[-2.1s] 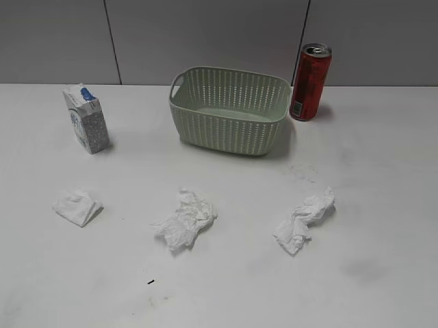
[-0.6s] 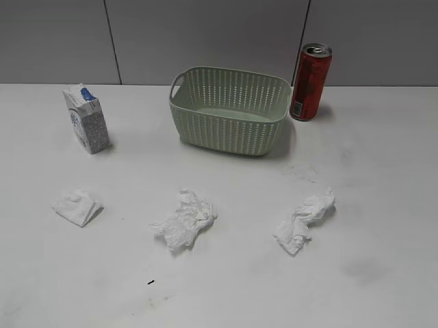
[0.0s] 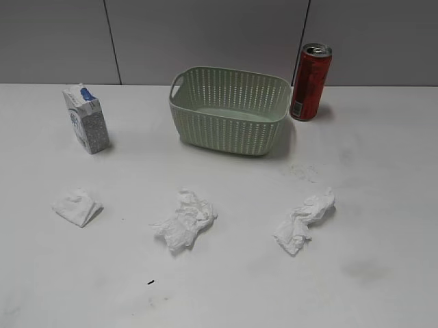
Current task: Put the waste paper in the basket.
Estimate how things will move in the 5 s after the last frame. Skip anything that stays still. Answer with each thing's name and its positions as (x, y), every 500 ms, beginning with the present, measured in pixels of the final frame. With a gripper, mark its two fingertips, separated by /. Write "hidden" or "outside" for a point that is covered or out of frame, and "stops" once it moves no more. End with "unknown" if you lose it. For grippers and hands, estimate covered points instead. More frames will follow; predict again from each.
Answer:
small folded white tissue: (77, 208) (77, 208) (77, 208) (77, 208) (77, 208) (78, 207) (82, 191) (111, 96) (203, 10) (210, 53) (217, 96)
robot's left gripper: outside outside outside (45, 180)/(73, 202) (69, 199)/(95, 219) (79, 202)/(98, 216) (85, 210)/(87, 211) (112, 99)/(112, 99) (215, 1)/(215, 1) (237, 82)/(240, 84) (220, 88)/(248, 105)

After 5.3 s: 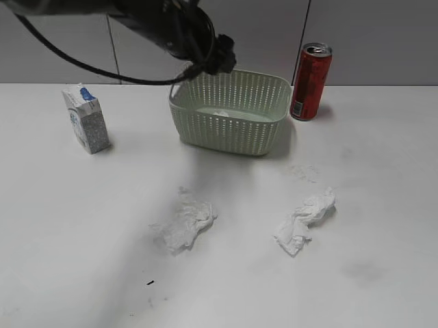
long twisted white tissue: (304, 221) (304, 221) (304, 221) (304, 221) (304, 221) (304, 221) (304, 221) (304, 221) (303, 225) (304, 222) (268, 97)
robot's left gripper: (206, 55)/(234, 71) (82, 30)/(116, 41) outside/(13, 84) outside outside stops
robot's right gripper: outside outside outside (203, 43)/outside outside (437, 210)/outside (364, 210)/(396, 191) (298, 219)/(324, 196) (295, 242)/(315, 221) (297, 228)/(297, 228) (273, 111)/(273, 111)

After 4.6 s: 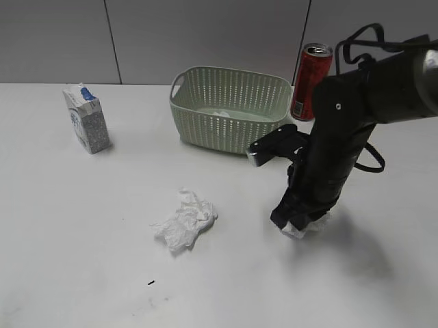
long twisted white tissue: (304, 221) (259, 66) (236, 62) (248, 113) (240, 115) (235, 116) stops
large crumpled white tissue: (185, 221) (185, 221) (185, 221) (185, 221) (185, 221) (185, 221) (185, 221) (185, 221) (185, 221) (185, 223) (190, 212)
robot's left gripper: outside outside outside outside outside outside outside (91, 130)/(113, 158) (166, 190)/(181, 219) (186, 196)/(202, 229) (187, 213)/(201, 240)
robot's right gripper: (297, 226)/(297, 226) (261, 69)/(261, 69) (232, 65)/(233, 65) (231, 90)/(263, 82) (256, 40)/(290, 34) (379, 3)/(418, 2) outside outside outside outside outside

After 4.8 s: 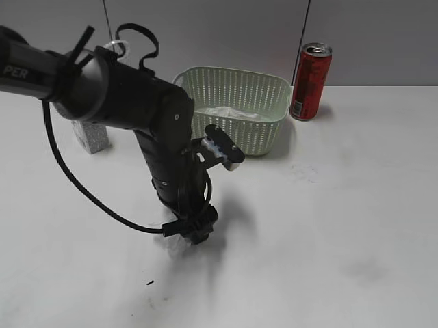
large crumpled white tissue: (184, 227) (202, 181) (240, 68) (243, 74) (232, 114) stops
robot's left gripper: (186, 212)/(201, 242) (196, 218)/(198, 221) (255, 61)/(257, 63) (237, 76)/(248, 87) (214, 57)/(241, 79) (88, 6)/(124, 20) outside outside outside stops

